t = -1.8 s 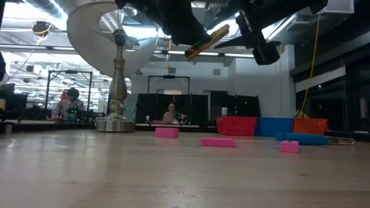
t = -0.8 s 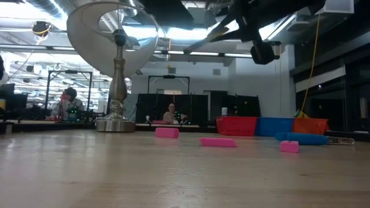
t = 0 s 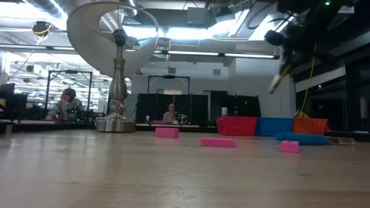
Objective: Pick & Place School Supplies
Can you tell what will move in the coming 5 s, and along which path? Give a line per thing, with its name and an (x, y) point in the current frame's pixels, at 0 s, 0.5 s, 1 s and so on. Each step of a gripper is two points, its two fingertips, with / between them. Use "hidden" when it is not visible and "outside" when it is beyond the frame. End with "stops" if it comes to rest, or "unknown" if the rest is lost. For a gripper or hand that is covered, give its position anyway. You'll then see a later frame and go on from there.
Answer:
yellow crayon box: (283, 74) (310, 94) (309, 107) (308, 117) stops
pink eraser: (167, 132) (167, 132) (167, 132) (167, 132) (167, 132) (167, 132) (167, 132) (168, 131) (170, 129) (171, 127) (237, 16)
robot's left gripper: outside outside outside outside (119, 14)/(121, 6) (161, 74)/(151, 77) (173, 112)/(164, 116) (174, 125)/(166, 129) (171, 130)/(163, 133) (175, 132)/(174, 132) (243, 21)/(243, 18)
robot's right gripper: (281, 76)/(282, 76) (311, 89)/(313, 89) (308, 106)/(310, 106) (297, 104)/(308, 103) (269, 66)/(276, 75) (284, 61)/(291, 69) (275, 44)/(283, 55) (278, 40)/(287, 51) (279, 36)/(288, 48) (273, 17)/(279, 31) outside/(264, 11)

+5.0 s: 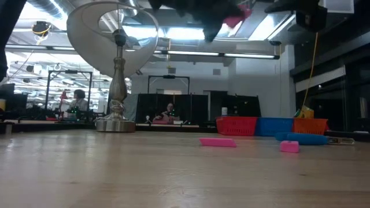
pink eraser: (237, 16) (241, 15) (243, 14) (241, 12) (236, 9) (240, 65) (240, 83) (239, 102) (239, 113) hidden hidden
robot's left gripper: (243, 21)/(243, 18) (249, 17)/(249, 15) (250, 15)/(250, 13) (249, 13)/(249, 10) (222, 42)/(224, 30) (168, 20)/(168, 5) (118, 17)/(126, 9) (89, 50)/(101, 43) (89, 50)/(100, 44) (94, 56)/(103, 53) (169, 70)/(170, 69)
robot's right gripper: outside/(264, 11) outside/(259, 9) (247, 2)/(250, 17) (246, 7)/(246, 8) (244, 5)/(244, 5) (244, 62)/(244, 62) (242, 100)/(242, 100) (241, 104)/(241, 104) (244, 111)/(244, 111) (239, 105)/(248, 107) (239, 68)/(246, 72)

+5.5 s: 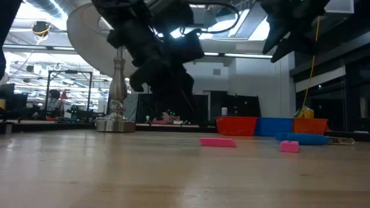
pink eraser: (218, 142) (222, 135) (227, 128) (228, 83) (224, 17) (227, 9) (228, 5) (232, 34) hidden hidden hidden
robot's left gripper: (200, 118)/(195, 121) (212, 134)/(209, 137) (214, 145)/(212, 146) (234, 83)/(234, 77) (222, 20)/(221, 12) (224, 12)/(224, 4) (225, 11)/(225, 2) (155, 34)/(150, 12) (118, 54)/(122, 47) (124, 49)/(129, 44) (131, 40)/(136, 33)
robot's right gripper: (264, 54)/(271, 62) (265, 49)/(273, 57) (263, 36)/(270, 47) outside outside/(248, 4) outside/(236, 6) (229, 4)/(228, 5) (234, 23)/(234, 24) (237, 76)/(238, 76) (237, 115)/(238, 115) (228, 107)/(239, 109)

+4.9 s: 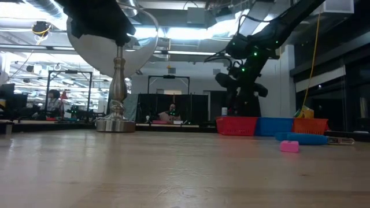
pink eraser: (290, 146) (290, 146) (290, 146) (290, 146) (290, 146) (255, 117) (220, 88) (233, 104) (234, 116) hidden hidden
robot's left gripper: (131, 40)/(136, 34) (130, 48)/(133, 43) (133, 51)/(135, 47) (132, 48)/(133, 43) (132, 47)/(133, 42) (133, 46)/(134, 40) (133, 45)/(136, 38) (137, 42)/(140, 34) (135, 41)/(138, 32) (135, 41)/(138, 33) (131, 47)/(133, 41)
robot's right gripper: (227, 105)/(235, 107) (239, 85)/(246, 89) (307, 100)/(292, 100) (302, 132)/(283, 131) (301, 150)/(282, 148) (277, 138)/(270, 137) (219, 89)/(221, 89) (229, 110)/(232, 111) (229, 116)/(233, 116) (228, 115)/(236, 117) (271, 66)/(268, 77)

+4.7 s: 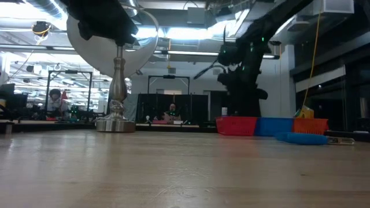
pink eraser: hidden hidden hidden hidden hidden hidden hidden hidden (301, 88) (247, 94) (231, 102)
robot's left gripper: (135, 41)/(138, 33) (131, 46)/(134, 40) (132, 44)/(136, 37) (132, 44)/(136, 35) (130, 44)/(132, 35) (128, 44)/(129, 36) (129, 44)/(130, 36) (128, 45)/(130, 35) (129, 45)/(131, 36) (132, 44)/(136, 35) (135, 44)/(139, 36)
robot's right gripper: (232, 113)/(239, 115) outside/(343, 65) outside outside outside outside outside outside (334, 103)/(341, 106) (230, 98)/(235, 99) (228, 94)/(232, 95)

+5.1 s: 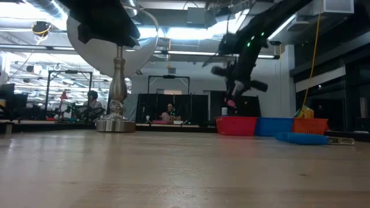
pink eraser: (231, 103) (233, 108) (234, 112) hidden hidden hidden hidden hidden hidden hidden hidden
blue-handled utility knife: (313, 139) (313, 139) (313, 139) (313, 139) (313, 139) (313, 139) (312, 137) (300, 128) (278, 110) (261, 98) (263, 109)
robot's left gripper: (135, 45)/(140, 37) (134, 44)/(139, 36) (134, 44)/(139, 36) (134, 45)/(139, 36) (131, 47)/(134, 39) (131, 45)/(134, 34) (134, 40)/(138, 27) (135, 40)/(138, 27) (140, 34)/(145, 22) (144, 30)/(149, 17) (144, 28)/(148, 16)
robot's right gripper: (228, 102)/(232, 103) (231, 111)/(235, 112) (230, 111)/(237, 112) (231, 109)/(240, 110) (306, 128)/(303, 125) (296, 129)/(295, 126) (313, 145)/(311, 142) (287, 117)/(288, 117) (253, 76)/(254, 77) (265, 100)/(267, 100) (268, 110)/(270, 110)

